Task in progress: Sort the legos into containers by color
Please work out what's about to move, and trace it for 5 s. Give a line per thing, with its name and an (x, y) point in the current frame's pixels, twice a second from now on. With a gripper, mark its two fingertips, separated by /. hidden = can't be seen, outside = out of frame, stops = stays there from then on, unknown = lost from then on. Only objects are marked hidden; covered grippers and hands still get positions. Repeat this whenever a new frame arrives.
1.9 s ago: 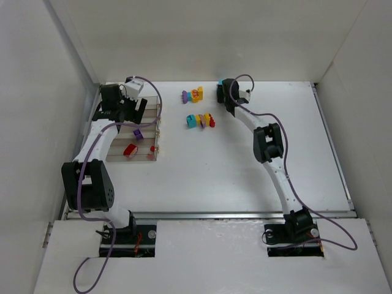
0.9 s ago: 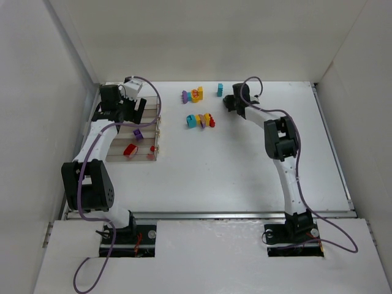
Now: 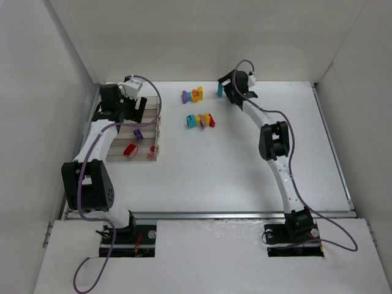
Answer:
long teal brick: (220, 90) (220, 90) (219, 91) (227, 93) (230, 93) (228, 93) (222, 91) stops
robot's right gripper: (219, 79)/(228, 93) (221, 81)/(234, 91) (217, 81)/(232, 88) (217, 78)/(232, 83) (224, 80)/(240, 86) (223, 84)/(239, 91) (228, 83)/(238, 96) (222, 82)/(231, 94) (223, 89)/(229, 99) (223, 93)/(226, 100) (223, 94)/(224, 98)

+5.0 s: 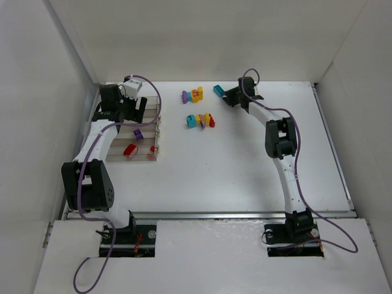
long teal brick: (219, 91) (223, 92) (219, 85) stops
robot's right gripper: (223, 94)/(224, 98) (223, 97)/(223, 98) (223, 98)/(224, 99) (222, 90)/(225, 99) (222, 89)/(225, 98) (222, 73)/(233, 83) (221, 77)/(228, 90) (221, 81)/(222, 91) (217, 86)/(217, 92) (220, 86)/(219, 91) (220, 88)/(220, 89)

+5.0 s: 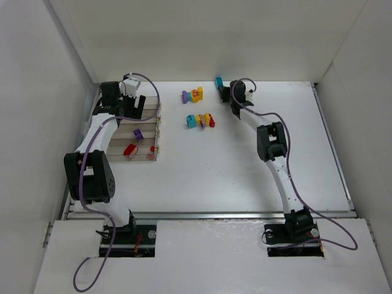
long teal brick: (219, 83) (221, 81) (223, 86) (221, 91) (217, 90) (209, 98) (205, 102) (201, 102) (175, 106) (138, 113) hidden
robot's left gripper: (123, 107)/(140, 113) (122, 107)/(140, 113) (122, 107)/(140, 113) (125, 105)/(142, 112) (162, 98)/(175, 114) (188, 90)/(196, 108) (199, 94)/(208, 112) (201, 102)/(204, 105) (162, 97)/(165, 100) (137, 113)/(140, 115) (138, 117)/(142, 119)
robot's right gripper: (220, 88)/(220, 88) (221, 89)/(221, 89) (221, 93)/(221, 93) (223, 98)/(223, 98) (225, 91)/(225, 91) (211, 102)/(211, 102) (209, 104)/(209, 104) (209, 105)/(209, 105) (205, 106)/(222, 105) stops

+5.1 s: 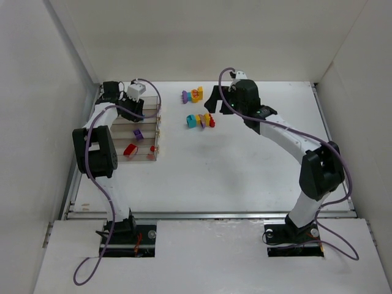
rounded teal brick: (191, 121) (191, 121) (191, 121) (191, 121) (191, 121) (192, 115) (194, 106) stops
small yellow brick: (198, 119) (198, 119) (198, 119) (198, 119) (198, 119) (198, 114) (199, 107) stops
purple, yellow and red brick stack: (208, 121) (208, 121) (208, 121) (208, 121) (208, 121) (206, 116) (207, 113) stops
robot's left gripper: (137, 115)/(142, 118) (132, 112)/(144, 118) (136, 94)/(149, 104) (156, 93)/(167, 106) (156, 95)/(167, 107) (155, 95)/(166, 107) (155, 95)/(167, 107) (156, 95)/(167, 107) (156, 98)/(167, 110) stops
robot's right gripper: (205, 104)/(223, 104) (204, 106)/(221, 106) (218, 113)/(226, 113) (215, 128)/(226, 126) (210, 127)/(221, 124) (207, 123)/(215, 121) (211, 122)/(212, 121) (208, 125)/(218, 122) (202, 98)/(211, 99) (208, 104)/(214, 106) (206, 106)/(213, 108)

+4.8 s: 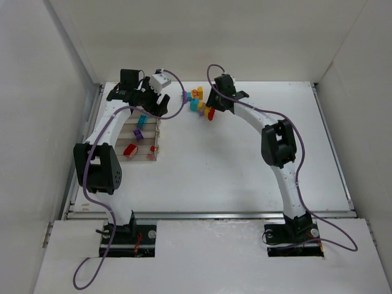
rounded teal brick: (194, 105) (192, 105) (190, 106) (192, 120) (191, 126) (190, 127) (187, 130) (182, 133) (181, 130) (183, 120) (188, 106)
small yellow brick: (200, 107) (198, 106) (197, 107) (199, 119) (198, 125) (196, 126) (193, 128) (188, 132) (187, 128) (189, 117) (195, 103)
purple, yellow and red brick stack: (207, 111) (206, 111) (205, 111) (209, 121) (208, 127) (207, 127) (209, 128) (216, 128) (219, 131) stops
robot's left gripper: (156, 99)/(167, 111) (156, 99)/(167, 111) (156, 101)/(167, 113) (168, 106)/(175, 126) (188, 115)/(193, 134) (190, 122)/(193, 130) (189, 127)/(191, 132) (181, 131)/(183, 136) (182, 127)/(184, 132) (184, 118)/(185, 124) (189, 101)/(191, 107)
robot's right gripper: (207, 105)/(214, 107) (205, 106)/(211, 108) (204, 105)/(207, 106) (206, 116)/(209, 116) (203, 120)/(207, 120) (203, 122)/(206, 122) (204, 124)/(207, 125) (218, 120)/(222, 120) (214, 123)/(224, 124) (208, 112)/(221, 113) (198, 107)/(202, 107)

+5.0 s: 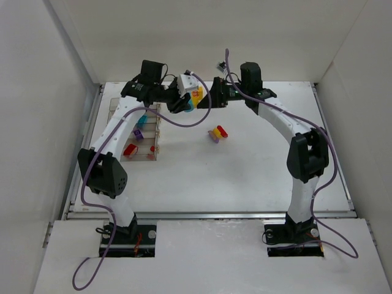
rounded teal brick: (189, 105) (193, 103) (191, 105) (156, 109) (131, 113) (130, 117) (126, 120) hidden hidden hidden (123, 119)
small yellow brick: (195, 102) (200, 101) (199, 102) (238, 96) (231, 98) (229, 99) (215, 94) (205, 96) (202, 97) (202, 96) hidden
robot's left gripper: (189, 101)/(191, 107) (194, 98)/(196, 105) (192, 98)/(194, 105) (156, 104)/(160, 109) (131, 110)/(136, 112) (127, 108)/(137, 111) (138, 92)/(152, 103) (182, 83)/(190, 106) (191, 80)/(198, 105) (187, 73)/(196, 99) (192, 88)/(200, 113)
robot's right gripper: (197, 106)/(202, 107) (197, 101)/(199, 102) (197, 100)/(199, 101) (235, 95)/(238, 98) (228, 97)/(231, 101) (228, 100)/(231, 103) (216, 96)/(220, 98) (201, 98)/(204, 98) (199, 100)/(202, 100) (199, 95)/(202, 96) (196, 97)/(199, 97)

